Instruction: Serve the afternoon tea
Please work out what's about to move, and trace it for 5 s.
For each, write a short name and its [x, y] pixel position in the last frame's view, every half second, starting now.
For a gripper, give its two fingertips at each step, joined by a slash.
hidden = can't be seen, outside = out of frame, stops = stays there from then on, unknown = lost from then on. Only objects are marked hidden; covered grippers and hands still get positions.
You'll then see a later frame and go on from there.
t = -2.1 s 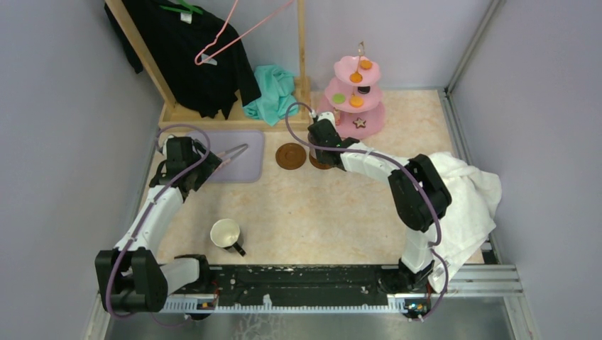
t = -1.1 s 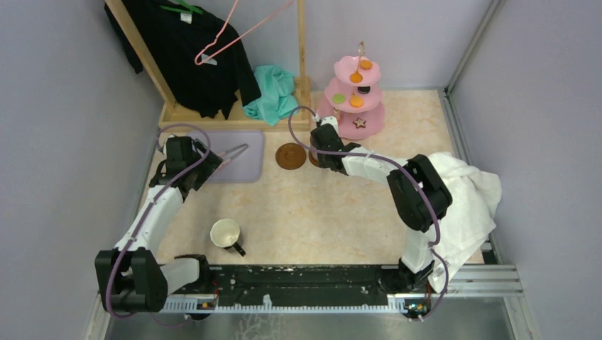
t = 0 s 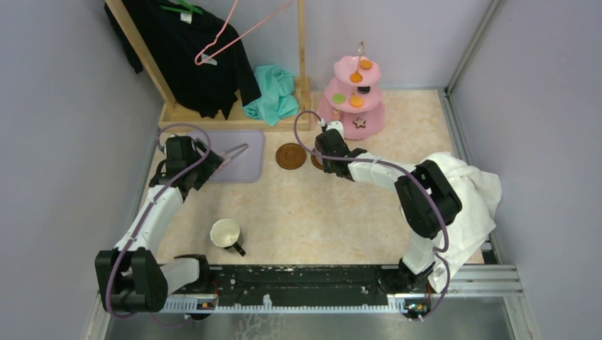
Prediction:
robot's left gripper: [208, 176]/[222, 159] [208, 176]/[223, 159] [208, 177]/[223, 159] [208, 177]/[223, 159] [202, 178]/[216, 158] [196, 183]/[208, 161] [190, 187]/[202, 164] [184, 191]/[195, 168] [185, 195]/[195, 172] stops
robot's right gripper: [330, 164]/[332, 164] [332, 166]/[335, 166] [330, 171]/[340, 169] [330, 166]/[342, 163] [303, 175]/[317, 167] [257, 223]/[268, 210] [233, 249]/[244, 235] [231, 254]/[241, 242] [234, 252]/[244, 241] stops

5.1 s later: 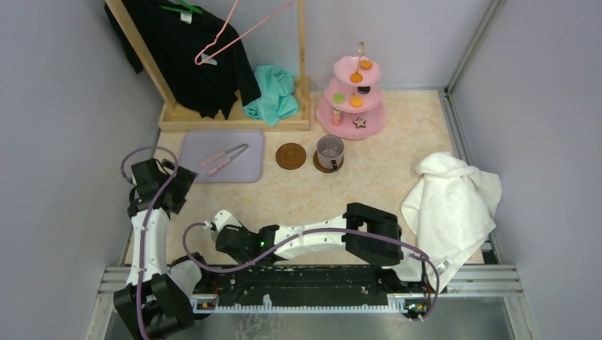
black mug with cream interior: [227, 236] [227, 234] [237, 215] hidden hidden hidden hidden hidden hidden [288, 146] [287, 145]
robot's right gripper: [236, 251]/[243, 244] [237, 247]/[239, 245] [248, 234]/[250, 232] [275, 190]/[277, 188] [283, 163]/[285, 162] [289, 149]/[291, 148] [288, 151]/[291, 150] [290, 156]/[293, 155] [290, 156]/[293, 156] [289, 159]/[295, 157] [287, 161]/[297, 158]

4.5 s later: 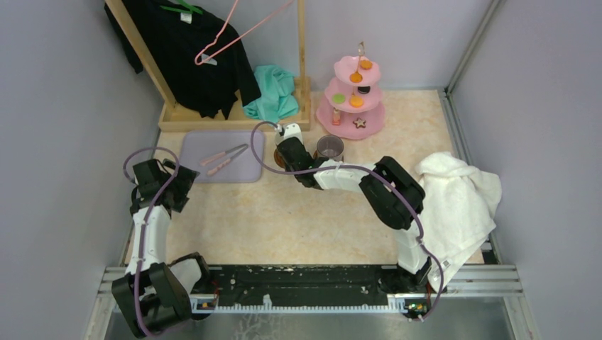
robot's left gripper: [188, 196]/[198, 173] [189, 196]/[198, 173] [190, 196]/[199, 173] [190, 196]/[199, 172] [191, 195]/[200, 172] [191, 195]/[200, 172] [191, 194]/[200, 171] [191, 194]/[200, 171] [190, 195]/[200, 172] [188, 187]/[197, 164] [209, 148]/[226, 130]
robot's right gripper: [289, 159]/[295, 157] [287, 161]/[297, 158] [285, 162]/[299, 158] [290, 161]/[295, 159] [289, 163]/[292, 162] [288, 159]/[291, 159] [286, 160]/[294, 159] [283, 161]/[295, 159] [278, 173]/[294, 169] [295, 180]/[321, 173] [401, 132]/[428, 149]

